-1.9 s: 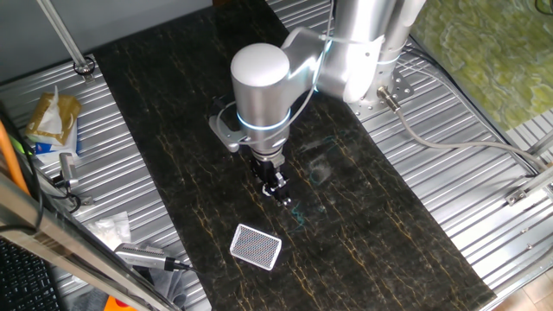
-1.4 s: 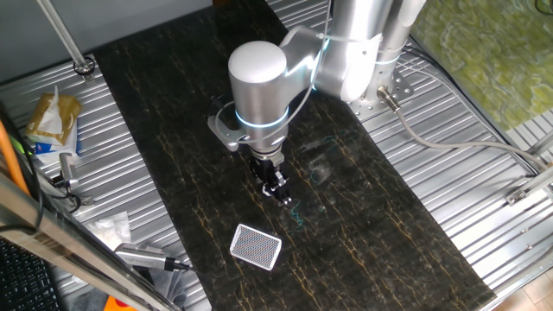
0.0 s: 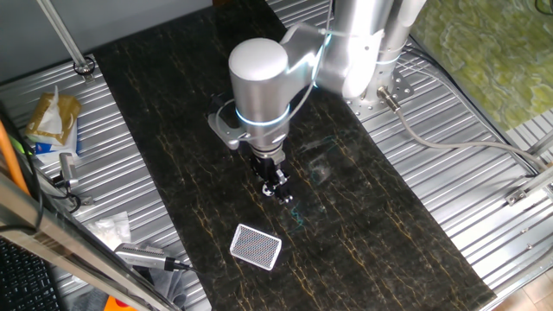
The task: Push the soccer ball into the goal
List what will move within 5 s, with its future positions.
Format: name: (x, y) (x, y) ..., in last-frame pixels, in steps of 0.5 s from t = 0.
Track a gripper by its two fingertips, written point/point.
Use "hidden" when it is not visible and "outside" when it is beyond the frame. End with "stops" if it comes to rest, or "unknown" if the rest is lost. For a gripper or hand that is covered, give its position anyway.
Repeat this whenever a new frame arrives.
gripper: (281, 201)/(262, 181) (280, 204)/(261, 185) (279, 205)/(261, 186) (278, 207)/(260, 189) (276, 210)/(259, 192) (274, 217)/(257, 197) (273, 221)/(256, 200) (274, 208)/(262, 192) (277, 200)/(265, 185) (279, 205)/(263, 187) (278, 212)/(260, 192)

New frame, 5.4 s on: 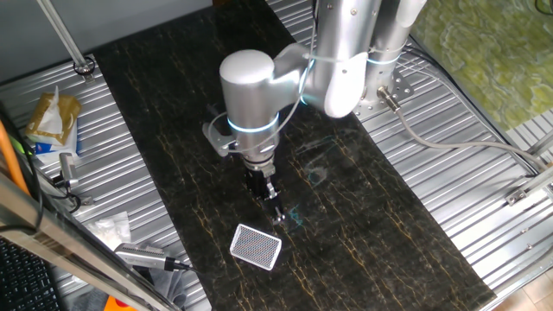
gripper: (276, 222)/(256, 197) (273, 231)/(255, 208) (274, 228)/(256, 206) (271, 221)/(257, 197) (269, 215)/(259, 191) (272, 204)/(264, 179) (267, 210)/(260, 187) (268, 210)/(262, 187) (265, 210)/(258, 188) (262, 221)/(255, 197) (263, 223)/(255, 199)

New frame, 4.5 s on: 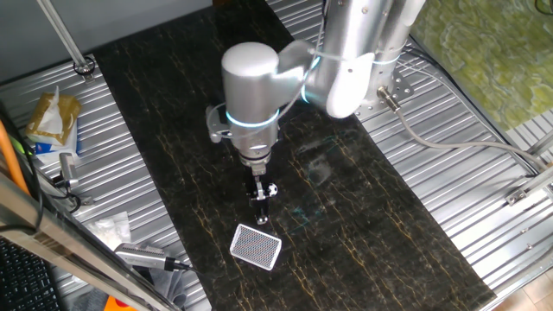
gripper: (262, 221)/(255, 198) (264, 223)/(254, 199) (269, 220)/(251, 197) (271, 214)/(250, 202) (272, 209)/(250, 204) (275, 200)/(252, 198) (276, 195)/(254, 191) (278, 196)/(255, 191) (270, 197)/(255, 192) stops

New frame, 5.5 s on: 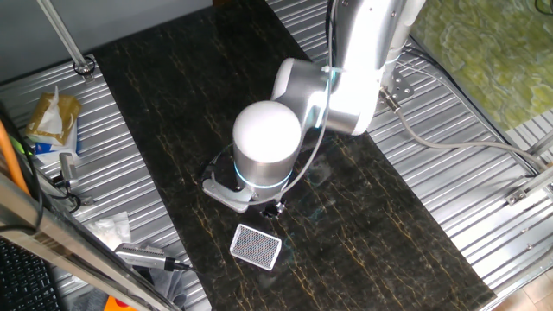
gripper: (266, 214)/(252, 207) (265, 219)/(251, 211) (262, 230)/(249, 222) (252, 232)/(245, 227) (250, 235)/(243, 230) (250, 235)/(244, 230) (251, 234)/(244, 229) (251, 233)/(244, 228) (250, 235)/(244, 229) (250, 234)/(244, 229) (254, 226)/(247, 221)

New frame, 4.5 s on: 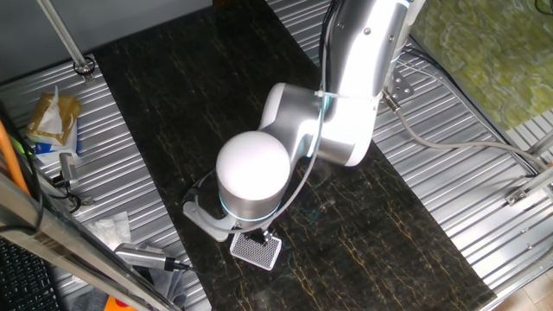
small black-and-white soccer ball: hidden hidden hidden hidden hidden (271, 190) (271, 190) (271, 191) (270, 196) (269, 201) (269, 204)
gripper: (250, 234)/(244, 229) (254, 226)/(247, 221) (269, 205)/(263, 200) (274, 191)/(267, 187) (274, 188)/(268, 184) (274, 180)/(268, 176) (273, 181)/(266, 177) (272, 180)/(266, 176) (270, 183)/(264, 180) (262, 188)/(256, 185) (264, 185)/(258, 182)

